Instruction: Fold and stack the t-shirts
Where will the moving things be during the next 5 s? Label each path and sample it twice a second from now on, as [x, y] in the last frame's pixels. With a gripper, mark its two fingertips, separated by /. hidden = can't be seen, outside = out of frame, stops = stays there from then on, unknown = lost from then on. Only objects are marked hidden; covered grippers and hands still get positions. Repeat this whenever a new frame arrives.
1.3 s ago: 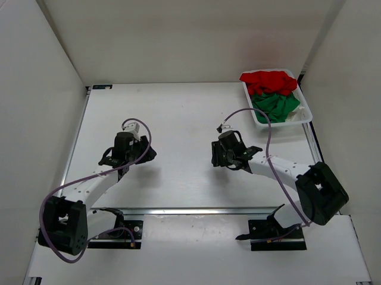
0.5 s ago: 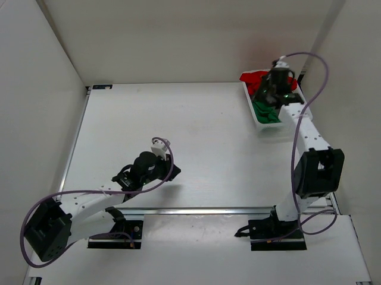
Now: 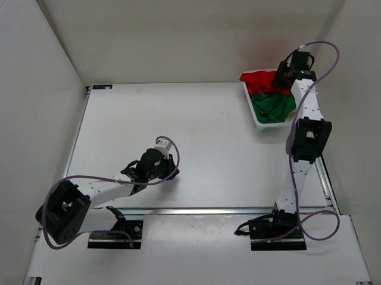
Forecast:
red t-shirt: [268, 83] [245, 108] [222, 134] [205, 159] [206, 153] [208, 156] [182, 105] [166, 132] [164, 138] [164, 139] [169, 131]
robot's left gripper: [177, 170]/[179, 171] [179, 169]/[181, 169] [165, 152]/[166, 152] [147, 149]/[150, 148] [148, 164]/[156, 161] [156, 164]/[156, 164] [129, 106]/[129, 106] [112, 154]/[124, 144] [117, 154]/[123, 149] [122, 151]/[122, 151] [134, 143]/[134, 143]
robot's right gripper: [272, 84]/[281, 87] [269, 81]/[270, 82] [245, 43]/[246, 43] [222, 103]/[223, 103] [217, 105]/[218, 105] [223, 114]/[225, 114] [220, 46]/[221, 46] [236, 144]/[240, 146] [214, 168]/[221, 168] [216, 170]/[218, 171] [224, 121]/[226, 122]

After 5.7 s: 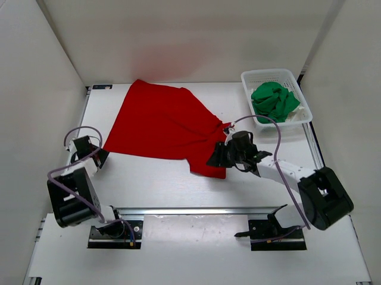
red t-shirt: [170, 127] [170, 127] [171, 127] [172, 127] [175, 128] [176, 129] [184, 127] [189, 144] [184, 137] [184, 105] [182, 131]
robot's left gripper: [104, 159]/[107, 154] [102, 153]/[104, 149] [104, 148]/[104, 148] [114, 140]/[114, 140] [124, 144]/[124, 144] [126, 140]/[126, 140] [119, 101]/[119, 101] [99, 84]/[99, 84] [118, 81]/[118, 81] [80, 54]/[80, 54] [114, 154]/[114, 154]
robot's right gripper: [207, 163]/[213, 163] [206, 167]/[212, 167] [209, 169]/[216, 169] [222, 178]/[232, 179] [220, 175]/[224, 175] [226, 176]/[227, 176] [247, 121]/[248, 121] [263, 59]/[264, 60] [242, 65]/[243, 65] [272, 32]/[274, 32] [257, 165]/[258, 165]

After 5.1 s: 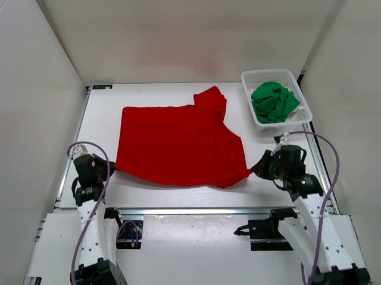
red t-shirt: [181, 142] [181, 139] [183, 117] [189, 128] [182, 126] [174, 62] [177, 109] [175, 141] [174, 138] [172, 134] [170, 132]
robot's left gripper: [113, 163]/[113, 163] [118, 156]/[118, 156] [85, 70]/[85, 70] [98, 85]/[98, 85] [116, 89]/[116, 89] [73, 37]/[73, 37] [111, 127]/[111, 127] [116, 164]/[116, 164] [111, 165]/[111, 165] [108, 153]/[108, 153] [109, 157]/[109, 156]
robot's right gripper: [251, 169]/[252, 170] [243, 170]/[244, 170] [257, 67]/[259, 67] [244, 53]/[246, 53] [240, 57]/[241, 57] outside [249, 147]/[250, 147] [245, 172]/[246, 172] [235, 141]/[237, 141] [230, 123]/[231, 123] [224, 110]/[226, 110]

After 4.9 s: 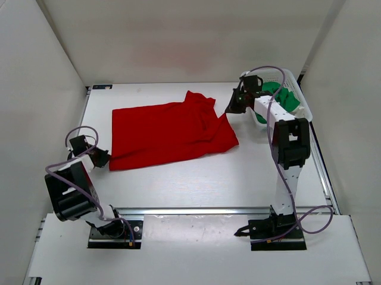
red t-shirt: [170, 132] [170, 132] [171, 132] [171, 132] [175, 139] [180, 146] stops
robot's left gripper: [109, 156]/[109, 156] [102, 156]/[105, 151] [115, 168]/[118, 162] [119, 162]/[119, 162] [120, 161]/[120, 161] [118, 172]/[118, 172] [125, 163]/[128, 160] [169, 170]/[172, 169] stops
robot's right gripper: [226, 111]/[227, 111] [226, 117]/[230, 118] [235, 146]/[240, 149] [235, 139]/[239, 141] [243, 151]/[244, 152] [250, 175]/[251, 176] [244, 163]/[245, 164] [219, 161]/[223, 162] [218, 161]/[224, 163] [214, 153]/[216, 154] [206, 143]/[209, 144]

